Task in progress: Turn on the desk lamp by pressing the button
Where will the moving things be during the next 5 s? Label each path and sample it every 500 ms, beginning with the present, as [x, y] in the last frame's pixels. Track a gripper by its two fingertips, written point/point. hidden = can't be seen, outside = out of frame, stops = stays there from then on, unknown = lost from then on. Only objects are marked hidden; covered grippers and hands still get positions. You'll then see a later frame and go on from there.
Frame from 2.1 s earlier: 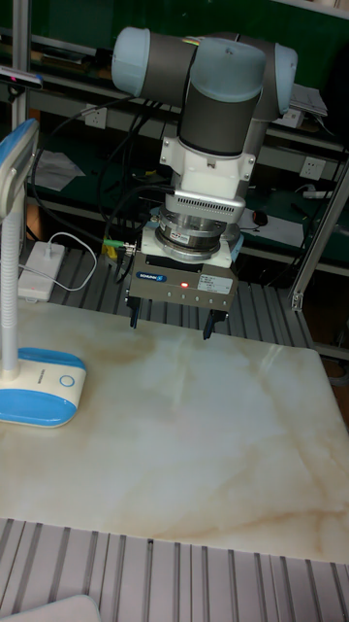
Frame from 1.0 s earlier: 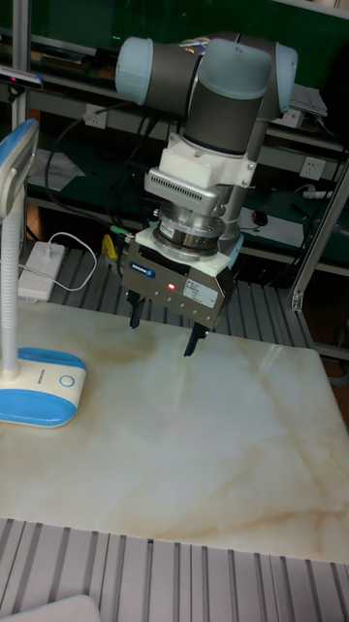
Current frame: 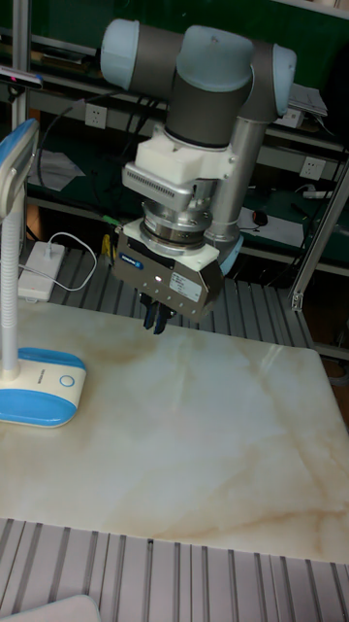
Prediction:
black two-finger gripper: [147, 328]/[157, 333] [148, 326]/[156, 330] [149, 324]/[155, 327] [140, 318]/[146, 321] [131, 312]/[137, 315] [128, 313]/[134, 316] [126, 314]/[132, 317] [125, 315]/[131, 318] [123, 316]/[130, 319] [117, 318]/[124, 321] [110, 322]/[116, 325]

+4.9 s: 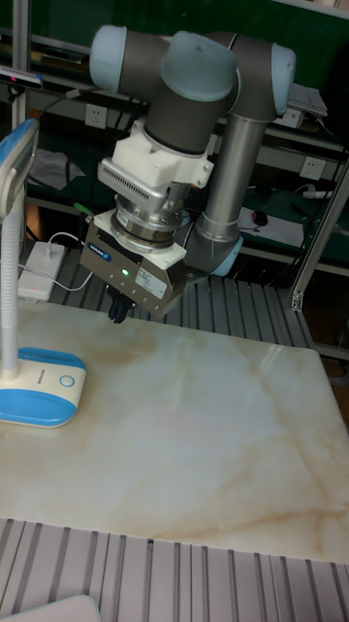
black two-finger gripper: [111, 319]/[117, 323] [104, 331]/[110, 335] [96, 343]/[102, 347] [92, 348]/[98, 352] [89, 353]/[95, 357] [86, 357]/[92, 360] [87, 355]/[93, 359] [88, 354]/[94, 357] [88, 354]/[93, 357] [83, 361]/[89, 365] [79, 368]/[85, 372]

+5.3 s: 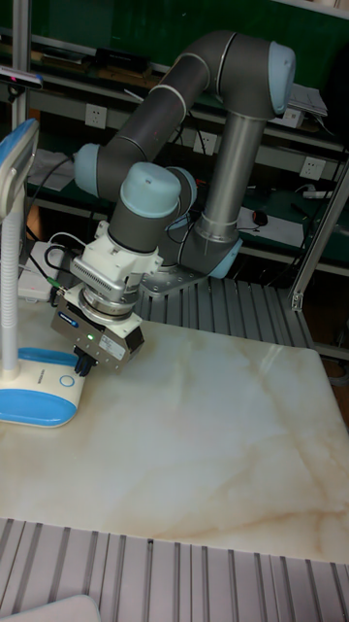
black two-finger gripper: [77, 373]/[82, 376] [73, 377]/[79, 380] [70, 378]/[76, 381] [67, 380]/[73, 383] [64, 381]/[70, 385] [67, 379]/[73, 382] [69, 376]/[75, 380] [70, 376]/[76, 380] [66, 378]/[72, 381] [63, 379]/[69, 383] [63, 381]/[69, 384]

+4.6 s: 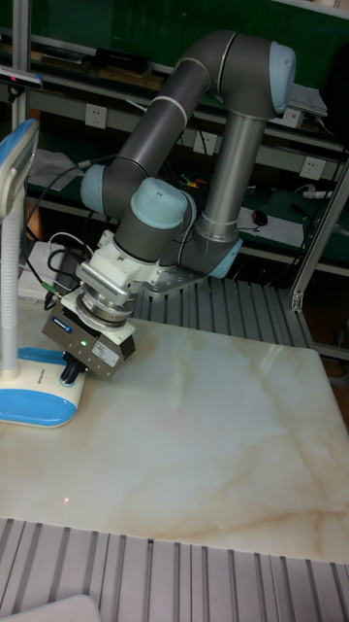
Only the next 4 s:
black two-finger gripper: [62, 380]/[68, 384] [63, 381]/[69, 385] [64, 382]/[70, 386] [64, 383]/[70, 386] [86, 373]/[92, 376] [109, 365]/[114, 368] [136, 366]/[142, 368] [142, 365]/[149, 367] [145, 365]/[153, 367]

